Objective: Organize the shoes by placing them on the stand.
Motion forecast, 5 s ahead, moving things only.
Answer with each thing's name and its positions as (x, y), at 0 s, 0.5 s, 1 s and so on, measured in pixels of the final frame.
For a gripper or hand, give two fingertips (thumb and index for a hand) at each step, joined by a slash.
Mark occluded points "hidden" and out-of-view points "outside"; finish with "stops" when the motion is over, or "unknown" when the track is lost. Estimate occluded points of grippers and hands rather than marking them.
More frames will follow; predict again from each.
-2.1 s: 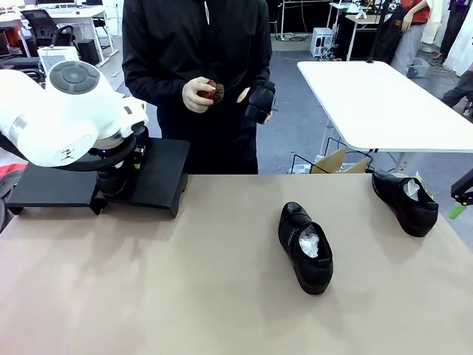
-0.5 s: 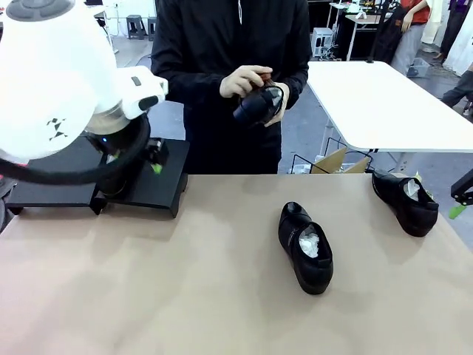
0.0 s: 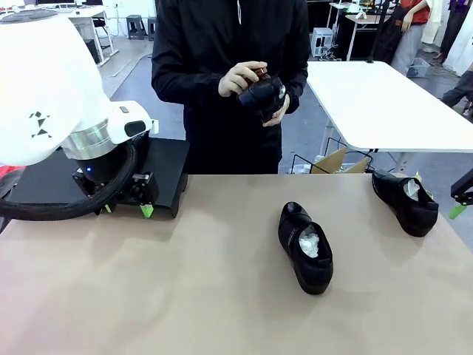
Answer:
black leather shoe with paper stuffing: (262, 98) (262, 95) (255, 101) (254, 95) (253, 90) (250, 110) (248, 117) (250, 120) (251, 122) stops
small reddish-brown shoe brush: (258, 76) (254, 72) (245, 78) (237, 80) (229, 81) (237, 97) (237, 110) (238, 110) (247, 104) (248, 112) (241, 120)
hand on the left: (255, 72)/(267, 65) (253, 65)/(263, 58) (244, 68)/(251, 67) (237, 69)/(241, 74) (230, 70)/(231, 81) (241, 85)/(249, 91) (241, 98)/(250, 107) (242, 98)/(251, 105) (250, 92)/(261, 98) (251, 100)/(263, 109) (244, 108)/(253, 118)
hand on the right: (281, 92)/(264, 125) (280, 95)/(267, 126) (273, 113)/(267, 126) (276, 104)/(276, 122) (279, 95)/(285, 119) (269, 99)/(283, 108) (266, 104)/(280, 110) (270, 108)/(283, 114) (274, 111)/(287, 117) (267, 110)/(280, 116) (269, 112)/(281, 118)
robot's left gripper: (149, 212)/(117, 207) (157, 205)/(124, 199) stops
robot's right gripper: outside/(454, 215) outside/(432, 227) (463, 223)/(416, 214) (434, 192)/(393, 185) (402, 180)/(368, 172) (414, 184)/(379, 181) (418, 193)/(383, 192) (410, 198)/(376, 196) (408, 200)/(375, 198) (405, 200)/(375, 199) (398, 204)/(384, 203)

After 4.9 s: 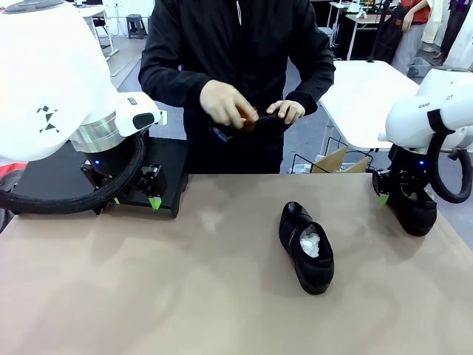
black leather shoe with paper stuffing: (406, 202) (407, 202) (413, 198) (438, 176) (452, 176) (412, 167) (392, 173) (322, 193) (268, 232) (250, 262) (235, 287)
black leather shoe with paper stuffing: (248, 124) (248, 117) (250, 113) (249, 112) (251, 96) (259, 103) (263, 107) (273, 101) hidden (281, 106) (283, 107)
small reddish-brown shoe brush: (243, 120) (232, 120) (228, 105) (238, 88) (247, 73) (248, 78) (254, 75) (256, 74) hidden (265, 75) (268, 80)
hand on the left: (247, 108)/(256, 119) (232, 107)/(238, 116) (226, 92)/(230, 97) (236, 82)/(243, 78) (243, 67)/(253, 59) (249, 73)/(260, 67) (252, 67)/(262, 60) (253, 65)/(263, 58) (256, 65)/(266, 60) (262, 69)/(275, 65) (267, 72)/(282, 72)
hand on the right: (268, 112)/(281, 116) (273, 114)/(283, 124) (276, 115)/(278, 131) (264, 92)/(254, 134) (268, 109)/(253, 121) (274, 100)/(260, 124) (282, 96)/(272, 121) (256, 95)/(263, 113) outside (288, 87)/(271, 124) (283, 88)/(269, 128)
robot's right gripper: (399, 203)/(382, 203) (396, 204)/(395, 204) (404, 200)/(402, 200) (430, 174)/(429, 174) (444, 177)/(442, 177) (410, 165)/(408, 165) (369, 173)/(368, 172) (323, 187)/(321, 186) (249, 235)/(248, 235) (235, 266)/(233, 266) (221, 296)/(219, 296)

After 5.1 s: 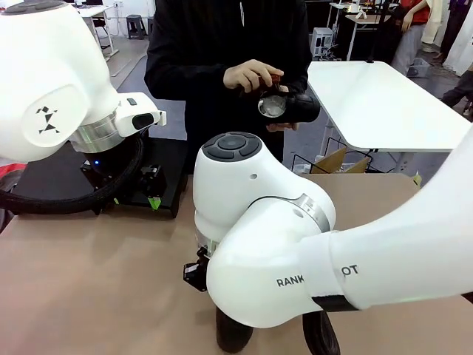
black leather shoe with paper stuffing: (283, 107) (293, 111) (290, 111) (294, 113) (303, 111) (305, 103) (305, 95) (303, 91) (300, 97) (297, 105) (297, 106)
small reddish-brown shoe brush: (268, 81) (268, 92) (268, 88) (268, 87) (270, 85) (272, 77) (269, 75) (266, 73) (264, 76) (253, 83) (227, 91)
hand on the left: (268, 73)/(283, 73) (267, 84)/(282, 85) (265, 81)/(279, 80) (265, 80)/(279, 78) (268, 79)/(281, 77) (268, 71)/(280, 71) (264, 67)/(275, 71) (262, 65)/(272, 70) (262, 67)/(274, 69) (251, 74)/(263, 74) (224, 81)/(235, 84)
hand on the right: (282, 88)/(268, 129) (282, 92)/(282, 129) (284, 91)/(281, 128) (286, 91)/(284, 127) (289, 91)/(283, 125) (292, 89)/(274, 120) (286, 91)/(272, 116) (281, 94)/(270, 110) (281, 94)/(270, 109) (286, 88)/(272, 118) (288, 90)/(277, 121)
robot's left gripper: (156, 205)/(124, 199) (156, 205)/(124, 199) (156, 205)/(124, 199) (156, 205)/(124, 199) (156, 205)/(123, 199) (156, 205)/(123, 199) (180, 228)/(143, 222) (187, 267)/(146, 266) (199, 297)/(158, 295) (224, 306)/(183, 306) (227, 303)/(188, 302)
robot's right gripper: (221, 296)/(216, 296) (229, 281)/(201, 278) (238, 274)/(191, 269) (239, 276)/(194, 271) (247, 269)/(201, 263) (376, 230)/(325, 220) (389, 233)/(338, 228) (464, 211)/(412, 206) (443, 213)/(393, 213) stops

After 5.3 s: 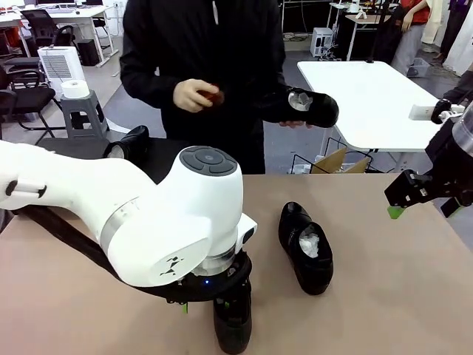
black leather shoe with paper stuffing: (231, 294) (230, 294) (229, 294) (220, 278) (196, 243) (162, 200) (158, 196) (163, 170) (163, 154) stops
black leather shoe with paper stuffing: (297, 107) (286, 104) (293, 98) (326, 156) (347, 211) (349, 244) (351, 249) stops
small reddish-brown shoe brush: (211, 96) (206, 105) (225, 103) (232, 111) (232, 115) (224, 116) (227, 118) (229, 118) (222, 107) (226, 105) (233, 105)
hand on the left: (208, 86)/(218, 90) (204, 95)/(212, 102) (222, 92)/(231, 100) (232, 101)/(236, 110) (234, 106)/(234, 117) (228, 106)/(225, 118) (230, 108)/(227, 120) (232, 107)/(231, 120) (223, 97)/(226, 108) (226, 95)/(230, 106) (233, 95)/(236, 108)
hand on the right: (290, 91)/(280, 124) (275, 89)/(266, 118) (282, 83)/(272, 109) (317, 136)/(333, 158) (339, 187)/(371, 207) (342, 220)/(373, 240) (347, 225)/(376, 244) (313, 172)/(325, 179) (279, 168)/(286, 172) (276, 171)/(284, 175) (281, 172)/(289, 175)
robot's left gripper: (226, 308)/(188, 307) (221, 311)/(197, 311) (215, 310)/(213, 311) (214, 308)/(212, 308) (183, 259)/(181, 259) (140, 210)/(138, 210) (143, 213)/(142, 213) (141, 182)/(140, 182) (151, 166)/(150, 166) (152, 171)/(151, 171) (149, 169)/(147, 169)
robot's right gripper: (444, 214)/(394, 213) (444, 214)/(394, 213) (444, 214)/(394, 213) (445, 213)/(395, 212) outside outside outside stops

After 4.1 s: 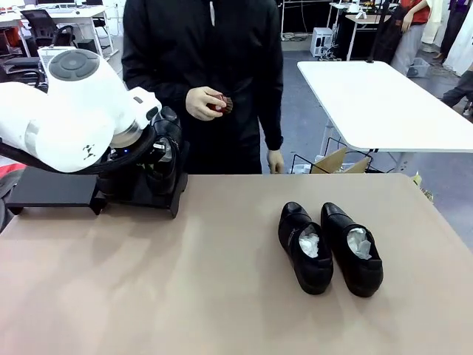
black leather shoe with paper stuffing: (163, 152) (162, 153) (161, 155) (162, 161) stops
small reddish-brown shoe brush: (220, 104) (227, 105) (234, 105) (234, 104) (230, 105) stops
hand on the left: (221, 95)/(225, 105) (228, 95)/(231, 107) (234, 95)/(237, 109) (234, 93)/(235, 108) (231, 94)/(231, 108) stops
hand on the right: (273, 171)/(280, 175) (277, 171)/(285, 175) (282, 172)/(290, 175) (280, 172)/(288, 176) stops
robot's left gripper: (151, 166)/(150, 166) (152, 171)/(151, 171) (148, 169)/(146, 169) (151, 170)/(143, 170) (154, 155)/(130, 154) (157, 155)/(123, 152) (159, 155)/(125, 153) (194, 167)/(156, 165) (175, 204)/(135, 205) stops
robot's right gripper: outside outside outside outside outside outside outside outside outside/(470, 201) (457, 204)/(425, 216) (399, 218)/(362, 228)

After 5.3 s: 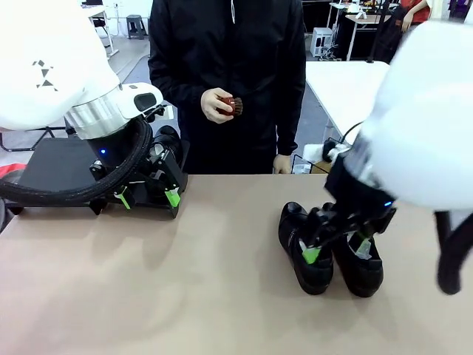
black leather shoe with paper stuffing: (306, 248) (306, 248) (306, 248) (306, 248) (306, 248) (306, 248) (306, 248) (289, 252) (267, 258) (245, 263) (243, 270)
robot's right gripper: (350, 252)/(307, 258) (344, 249)/(301, 245) (342, 245)/(308, 242) (337, 246)/(312, 244) (340, 252)/(314, 250) (335, 255)/(311, 255) (326, 253)/(322, 253) (326, 253)/(325, 253) (300, 238)/(298, 238) (265, 267)/(263, 267) (255, 285)/(251, 285)

